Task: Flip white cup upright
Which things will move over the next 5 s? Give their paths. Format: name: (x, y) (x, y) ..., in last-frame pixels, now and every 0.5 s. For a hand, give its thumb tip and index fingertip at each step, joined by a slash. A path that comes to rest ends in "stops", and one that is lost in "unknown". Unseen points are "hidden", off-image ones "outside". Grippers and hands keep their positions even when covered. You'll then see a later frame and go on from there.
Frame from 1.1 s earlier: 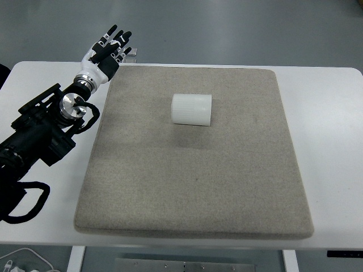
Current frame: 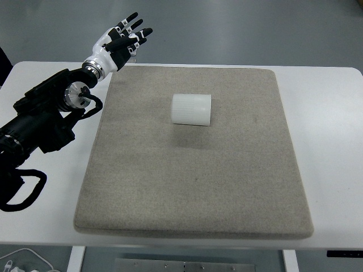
white cup: (192, 109) (192, 109) (192, 109) (192, 109) (192, 109) (191, 110) (193, 104) (200, 92) (212, 83) (196, 77) (181, 67)
black and white robot hand: (151, 31)/(137, 14) (182, 51)/(178, 21) (201, 80)/(214, 39) (198, 99)/(214, 62) (195, 119)/(214, 85) (196, 125)/(215, 94) (201, 120)/(218, 91) (208, 108)/(223, 77) (222, 92)/(229, 60) (204, 84)/(207, 50) (186, 74)/(185, 36)

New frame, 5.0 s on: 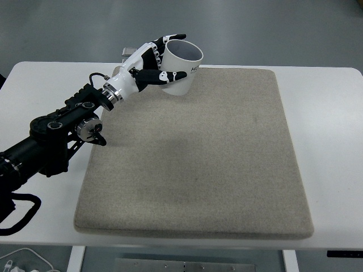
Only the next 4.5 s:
white cup: (181, 67) (175, 82) (174, 91) (175, 95) (173, 100) (169, 103) stops
black and white robot hand: (186, 74)/(185, 36) (181, 91)/(179, 53) (179, 100)/(178, 62) (181, 105)/(180, 68) (182, 104)/(179, 65) (182, 99)/(177, 57) (173, 66)/(162, 31) (161, 25)/(143, 0) (145, 25)/(124, 2) (125, 29)/(107, 20)

